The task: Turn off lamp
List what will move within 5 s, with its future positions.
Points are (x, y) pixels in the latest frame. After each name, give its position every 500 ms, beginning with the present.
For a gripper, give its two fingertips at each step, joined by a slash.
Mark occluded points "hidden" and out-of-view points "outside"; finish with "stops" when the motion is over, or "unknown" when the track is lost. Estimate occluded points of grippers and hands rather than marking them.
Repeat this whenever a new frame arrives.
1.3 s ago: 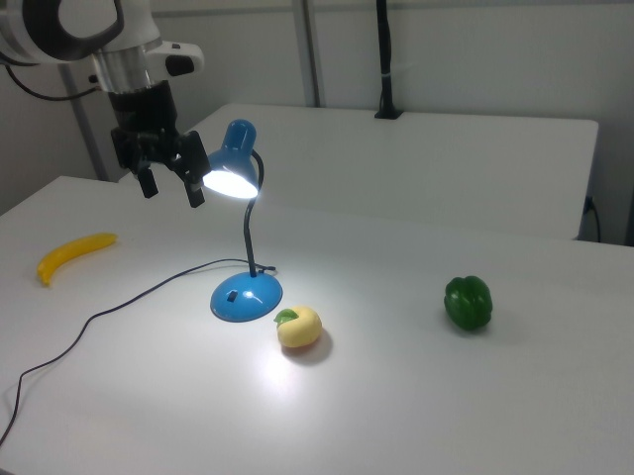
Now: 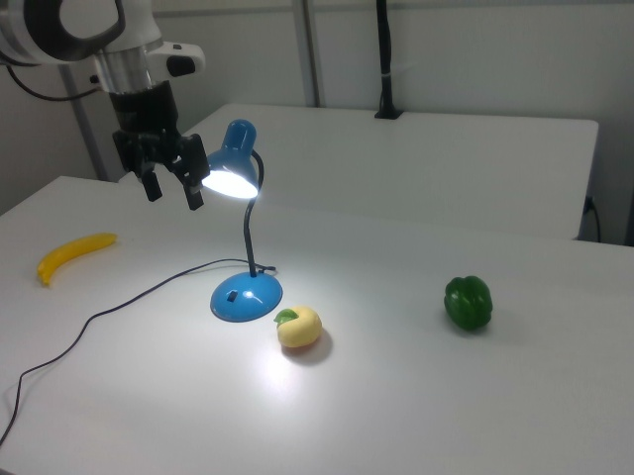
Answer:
gripper: (209, 207)/(171, 200) (193, 211)/(190, 211) (196, 213)/(195, 213) (204, 240)/(203, 240) (218, 265)/(218, 265) (226, 279)/(225, 279) (237, 279)/(236, 279) (244, 291)/(243, 291) (243, 295)/(243, 294) (249, 295)/(249, 295) (253, 297)/(253, 297)

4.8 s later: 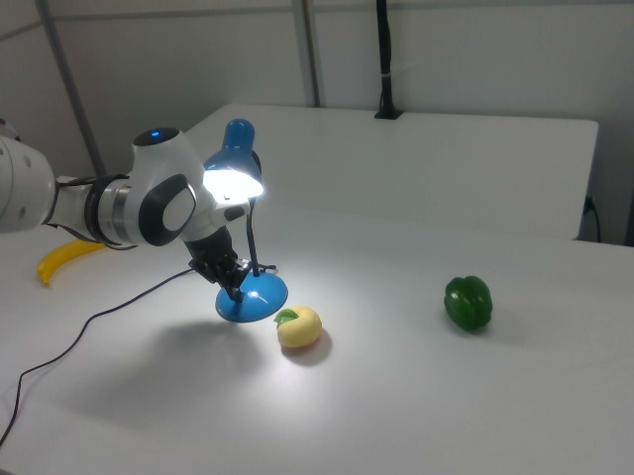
gripper: (252, 299)/(251, 299) (254, 297)/(253, 297) (254, 300)/(254, 300) (254, 301)/(254, 301) (254, 302)/(254, 302) (250, 319)/(250, 319) (237, 330)/(236, 330) (210, 307)/(209, 307) (204, 249)/(204, 249) (194, 211)/(194, 211) (188, 209)/(173, 207)

